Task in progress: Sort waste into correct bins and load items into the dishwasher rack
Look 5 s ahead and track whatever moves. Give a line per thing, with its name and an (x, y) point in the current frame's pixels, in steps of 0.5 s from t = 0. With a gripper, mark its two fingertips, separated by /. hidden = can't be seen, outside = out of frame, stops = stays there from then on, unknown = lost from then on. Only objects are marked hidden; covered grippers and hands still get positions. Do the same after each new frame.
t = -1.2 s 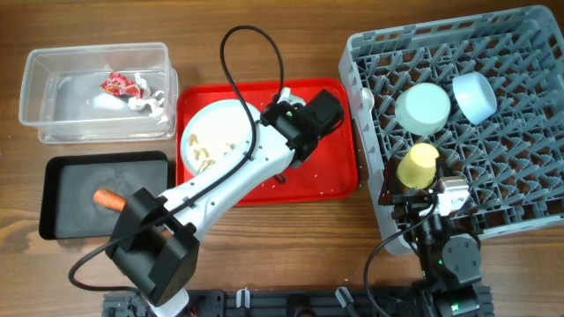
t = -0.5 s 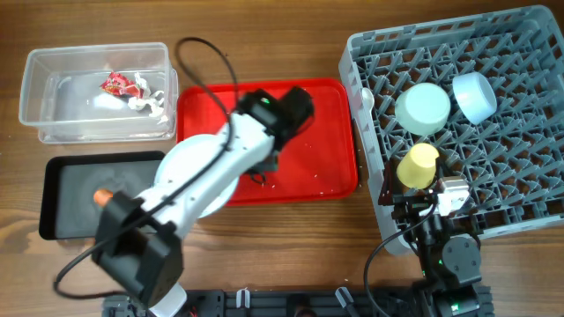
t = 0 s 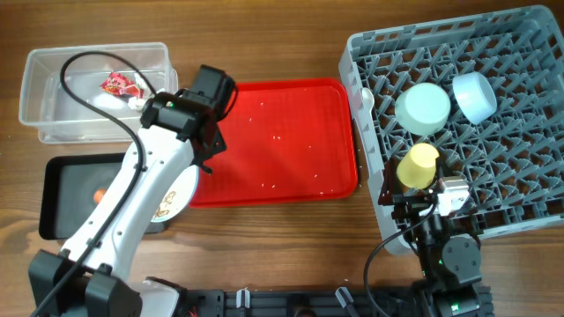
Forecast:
light blue plate: (159, 180) (143, 178) (124, 173) (113, 166) (116, 150) (195, 109) (325, 60) (370, 82) (394, 102) (397, 131) (397, 131)
rice and food scraps: (154, 195) (144, 195) (116, 197) stops
robot's left gripper: (192, 151)/(193, 151) (174, 148)/(175, 148) (133, 147)/(133, 147) (102, 157)/(102, 156) (96, 152)/(96, 152) (180, 100)/(180, 100) (348, 61)/(348, 61) (361, 64)/(361, 64) (316, 94)/(342, 75) (206, 127)/(249, 119) (159, 163)/(210, 160)

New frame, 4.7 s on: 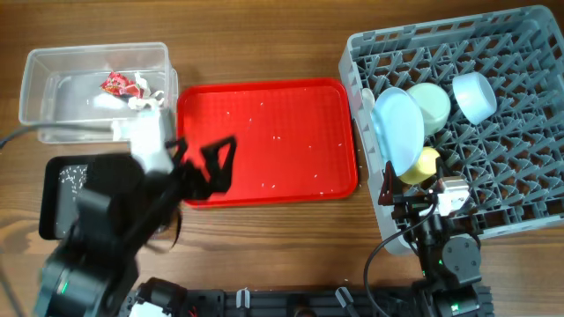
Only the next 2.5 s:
robot's left gripper: (186, 141)/(232, 140) (153, 155)/(202, 147) (140, 182)/(181, 170) (154, 179)/(193, 171) stops

